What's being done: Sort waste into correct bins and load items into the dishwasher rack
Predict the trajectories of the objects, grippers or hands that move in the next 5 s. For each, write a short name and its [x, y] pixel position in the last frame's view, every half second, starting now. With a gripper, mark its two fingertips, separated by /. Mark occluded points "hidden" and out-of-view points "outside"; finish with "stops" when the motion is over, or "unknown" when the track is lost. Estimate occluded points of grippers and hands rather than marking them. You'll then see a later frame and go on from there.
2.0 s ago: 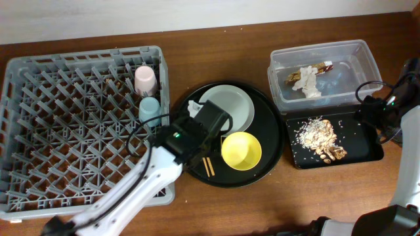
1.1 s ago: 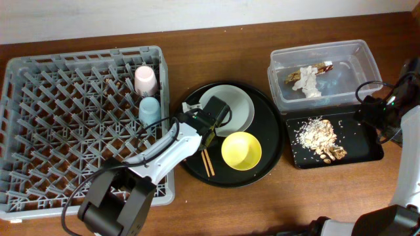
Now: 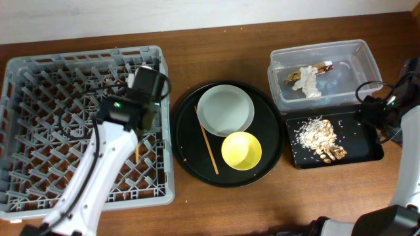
wooden chopstick: [137, 123] [126, 123] [115, 122] [119, 128] stops
wooden chopstick: [207, 140] [207, 140] [207, 140] [207, 140] [205, 138] [194, 128] [176, 121] [153, 116] [129, 110] hidden [129, 110]
robot's left gripper: [137, 120]/[137, 120] [128, 124]/[128, 124] [114, 120]/[116, 120] [133, 111]/[143, 111] [203, 141]/[211, 140] [205, 145]/[205, 145] [121, 109]/[121, 109] [119, 115]/[119, 115] [120, 107]/[136, 106] [255, 151]/[264, 159] [254, 164]/[255, 165]

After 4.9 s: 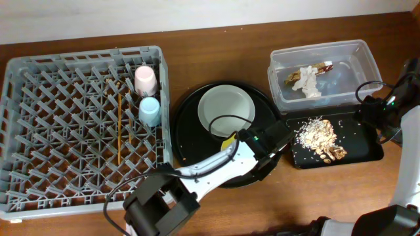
yellow bowl: [240, 151] [225, 143] [156, 108] [135, 137] [131, 146] [126, 156] [124, 159] stops
grey plate: [226, 111] [226, 111] [226, 111] [226, 111] [226, 111] [226, 111] [226, 111] [226, 111] [226, 111] [226, 111] [167, 92]
robot's left gripper: [254, 164]/[256, 165] [247, 162]/[247, 162] [167, 109]/[167, 109] [129, 135]/[129, 135] [130, 138]/[130, 138] [98, 157]/[97, 150] [90, 127]/[104, 124] [214, 103]/[237, 107] [252, 117]/[269, 124] [251, 121]/[252, 122] [235, 81]/[235, 81]

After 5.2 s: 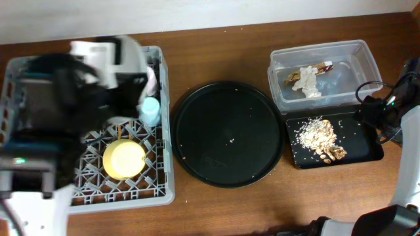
grey plate: [127, 79] [121, 77] [112, 83] [111, 88] [116, 89] [121, 89] stops
robot's left gripper: [147, 79]/[147, 79] [113, 77]/[113, 77] [98, 82]/[98, 82] [103, 86]/[103, 86] [108, 89]/[108, 90] [101, 89]/[101, 92] [109, 98]/[128, 90] [128, 97]/[164, 93] stops
robot's right gripper: [361, 120]/[396, 139] [361, 120]/[396, 139] [361, 120]/[396, 139] [361, 120]/[396, 139] [361, 120]/[396, 139] [361, 120]/[396, 139] [361, 120]/[396, 139] [350, 113]/[387, 130] [339, 128]/[384, 133] [301, 129]/[337, 127] [289, 141]/[325, 134]

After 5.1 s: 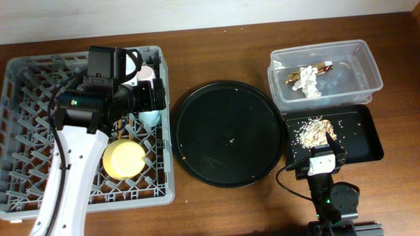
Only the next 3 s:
robot's left gripper: [127, 97]/[163, 93] [124, 96]/[161, 92] [90, 181]/[125, 169] [101, 154]/[131, 148] [102, 156]/[137, 153] stops

